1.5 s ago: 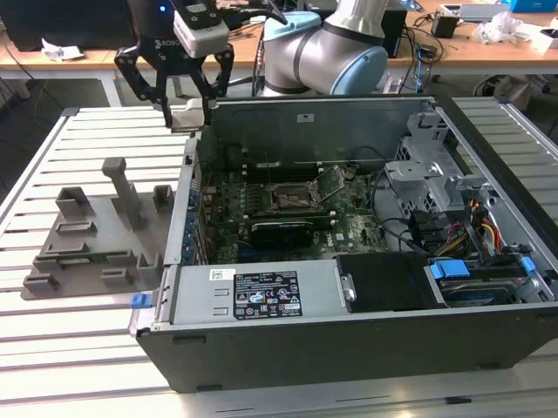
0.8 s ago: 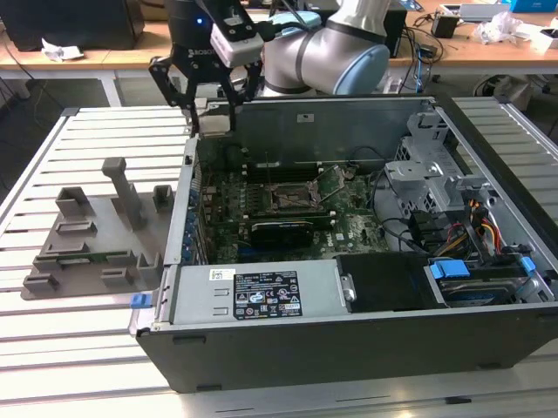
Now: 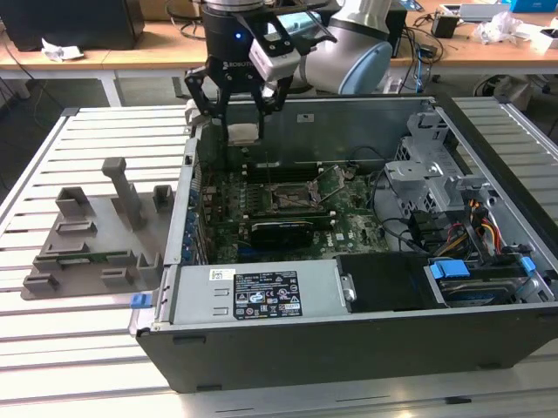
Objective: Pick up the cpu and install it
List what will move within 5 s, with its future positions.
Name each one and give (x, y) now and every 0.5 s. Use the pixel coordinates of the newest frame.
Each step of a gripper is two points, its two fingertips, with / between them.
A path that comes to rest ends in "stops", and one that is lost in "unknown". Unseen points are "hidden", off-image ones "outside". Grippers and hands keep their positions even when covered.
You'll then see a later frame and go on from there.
square silver CPU: (243, 134) (256, 141) (268, 147) (281, 154) (293, 160) (295, 161) (297, 164) stops
gripper: (265, 143)/(235, 145) (279, 148)/(250, 150) (294, 153)/(266, 155) (301, 161)/(273, 163) (307, 167)/(280, 169) (310, 168)/(283, 169) (311, 169)/(284, 171) stops

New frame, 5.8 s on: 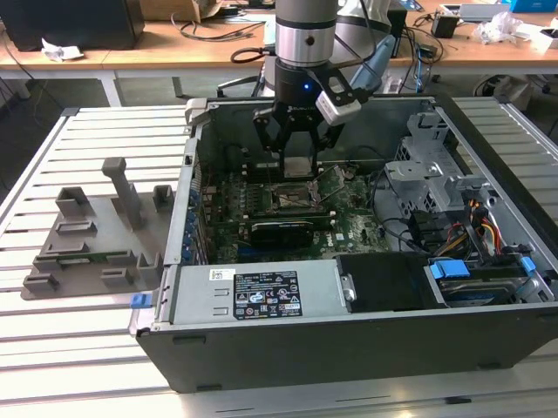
square silver CPU: (297, 167) (296, 167) (295, 167) (293, 167) (292, 167) (290, 167) (289, 166) stops
gripper: (311, 173)/(284, 174) (310, 173)/(284, 173) (309, 175)/(282, 172) (308, 176)/(282, 171) (307, 176)/(281, 170) (306, 177)/(281, 169) (304, 177)/(281, 168) (303, 178)/(281, 167) stops

